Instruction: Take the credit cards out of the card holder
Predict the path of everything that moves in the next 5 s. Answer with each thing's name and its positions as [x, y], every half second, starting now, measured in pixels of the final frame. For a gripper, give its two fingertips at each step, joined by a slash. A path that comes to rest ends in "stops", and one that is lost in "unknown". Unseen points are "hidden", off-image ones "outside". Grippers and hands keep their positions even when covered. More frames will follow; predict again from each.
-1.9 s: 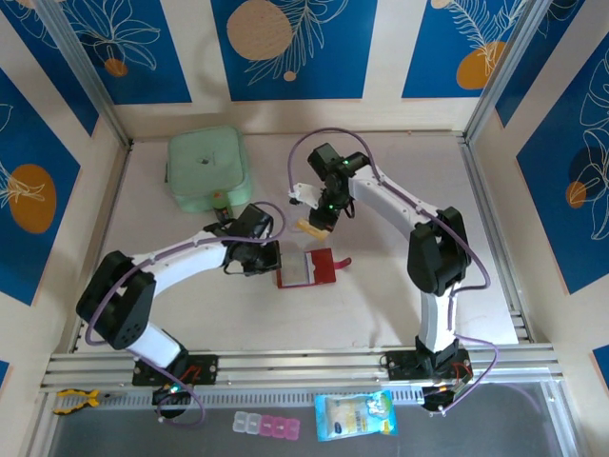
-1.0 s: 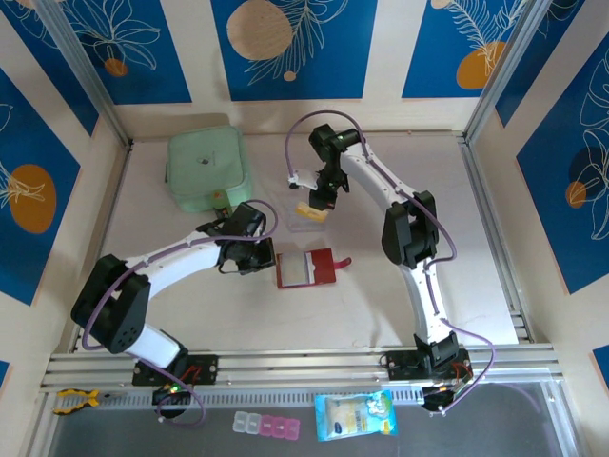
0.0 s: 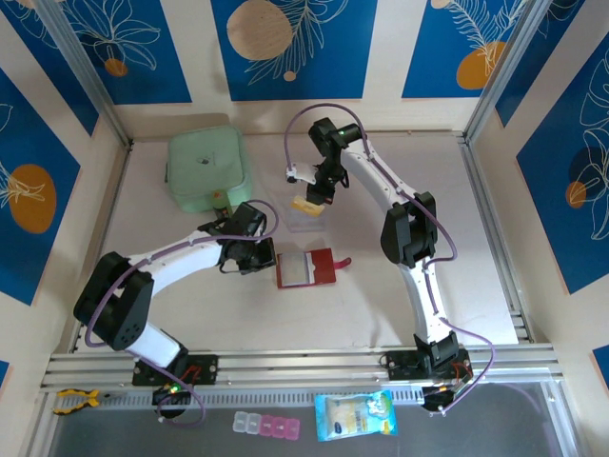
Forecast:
first gold credit card: [308, 206] [312, 214] [313, 227] stops
robot's right gripper: [320, 197]/[320, 197] [323, 205]/[323, 205] [322, 217]/[322, 217] [319, 221]/[319, 217] [319, 205]/[319, 203] [314, 219]/[315, 219] [313, 242]/[315, 242] [300, 253]/[305, 254] [296, 256]/[304, 257] [295, 259]/[304, 260] [302, 257]/[309, 258]

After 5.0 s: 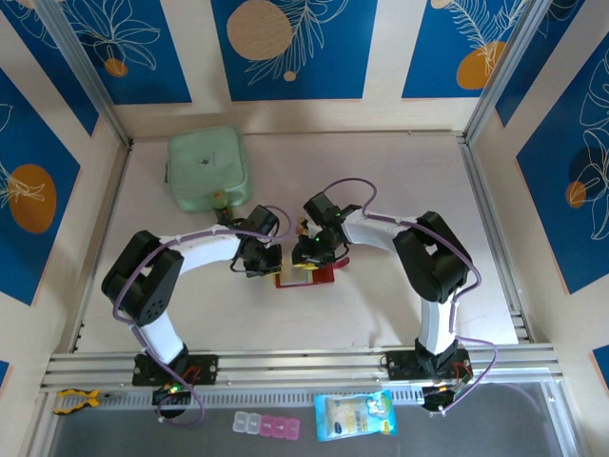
robot's left gripper: [277, 269]/[277, 269] [278, 262]/[279, 262] [288, 257]/[293, 255] [288, 265]/[295, 262] [289, 267]/[295, 264] [288, 267]/[296, 264] [292, 265]/[297, 263] [302, 255]/[311, 251] [314, 258]/[327, 253] [303, 259]/[313, 255] [278, 269]/[282, 267]
robot's right gripper: [302, 257]/[309, 259] [305, 260]/[312, 261] [308, 261]/[313, 262] [307, 260]/[313, 261] [308, 260]/[312, 261] [309, 261]/[312, 262] [308, 258]/[313, 259] [322, 242]/[327, 243] [339, 243]/[345, 245] [327, 247]/[333, 249] [308, 250]/[313, 251]

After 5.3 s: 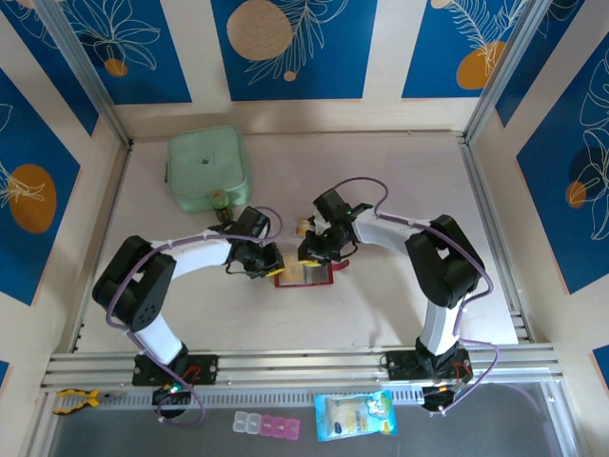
robot's left gripper: [278, 268]/[281, 266] [278, 269]/[280, 268] [278, 270]/[280, 268] [278, 270]/[280, 269] [278, 270]/[280, 269] [278, 271]/[280, 270] [278, 271]/[279, 270] [289, 258]/[290, 258] [289, 268]/[290, 267] stops
robot's right gripper: [306, 255]/[310, 256] [304, 259]/[308, 260] [301, 260]/[307, 261] [302, 260]/[308, 261] [306, 260]/[313, 261] [307, 260]/[314, 261] [310, 256]/[317, 257] [317, 257]/[324, 258] [315, 260]/[321, 262] [313, 260]/[318, 261] [312, 261]/[316, 262]

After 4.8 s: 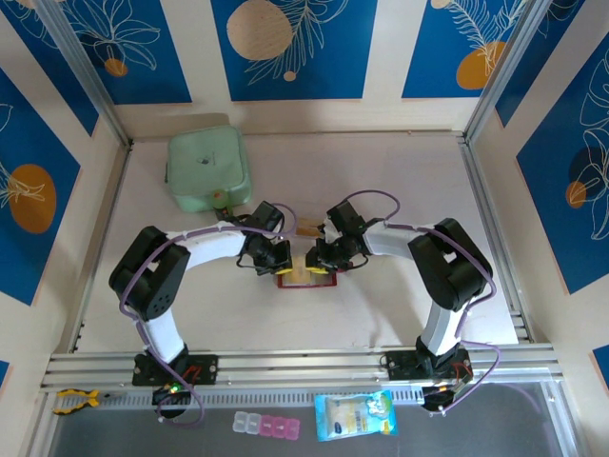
second gold credit card: [300, 269] [301, 269] [302, 269] [304, 268] [314, 267] [313, 268] [312, 269] [314, 257] [315, 237] [314, 220] [314, 215]
robot's left gripper: [289, 268]/[289, 268] [289, 268]/[289, 268] [289, 268]/[289, 268] [289, 268]/[289, 268] [289, 268]/[289, 268] [288, 268]/[289, 268] [287, 268]/[288, 268] [287, 268]/[288, 268] [284, 267]/[287, 266] [280, 264]/[283, 263] [275, 264]/[279, 263]
robot's right gripper: [312, 260]/[317, 262] [312, 262]/[316, 263] [311, 263]/[313, 264] [317, 260]/[318, 260] [327, 258]/[327, 258] [325, 258]/[326, 258] [321, 259]/[323, 259] [327, 250]/[327, 250] [329, 229]/[329, 229] [328, 211]/[328, 211] [326, 203]/[326, 203]

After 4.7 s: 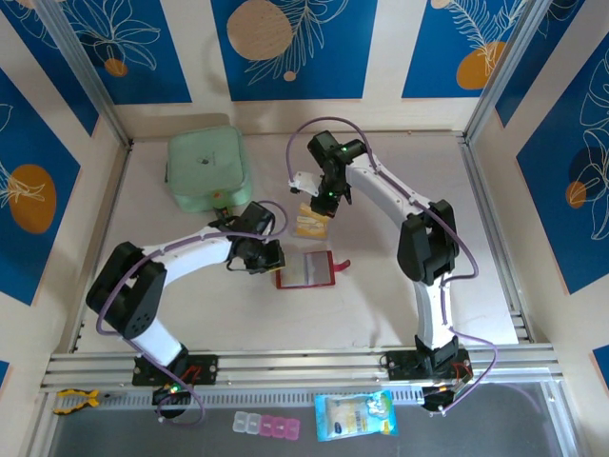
first gold credit card: [311, 228] [311, 228] [308, 231] [302, 238] [299, 241] [299, 241] [300, 240] hidden hidden hidden [300, 238]
second gold credit card: [314, 213] [315, 217] [311, 223] [303, 233] [299, 238] [299, 238] [300, 238] hidden hidden hidden [300, 236]
clear plastic card stand: [311, 221] [311, 221] [308, 224] [303, 230] stops
robot's right gripper: [327, 204]/[327, 204] [327, 208]/[327, 207] [325, 217]/[325, 217] [313, 224]/[313, 224] [317, 227]/[317, 223] [315, 209]/[317, 206] [303, 238]/[306, 236] [298, 238]/[303, 238] [297, 231]/[302, 231] [297, 244]/[305, 245] [295, 257]/[304, 259]

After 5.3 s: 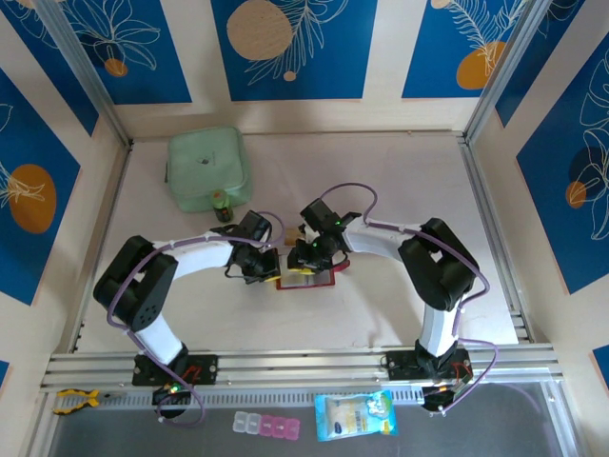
robot's left gripper: [276, 274]/[277, 274] [276, 274]/[277, 274] [275, 275]/[275, 275] [280, 264]/[282, 263] [284, 269]/[286, 269] [291, 266]/[292, 265] [310, 261]/[312, 260] [314, 272]/[316, 272] [312, 273]/[314, 273] [293, 265]/[295, 264] [279, 272]/[281, 271]
robot's right gripper: [296, 261]/[304, 263] [301, 263]/[309, 265] [308, 264]/[315, 265] [306, 265]/[313, 267] [306, 265]/[312, 267] [311, 255]/[319, 258] [332, 256]/[340, 258] [335, 253]/[344, 256] [332, 253]/[341, 256] [321, 257]/[330, 259] [311, 258]/[320, 260]

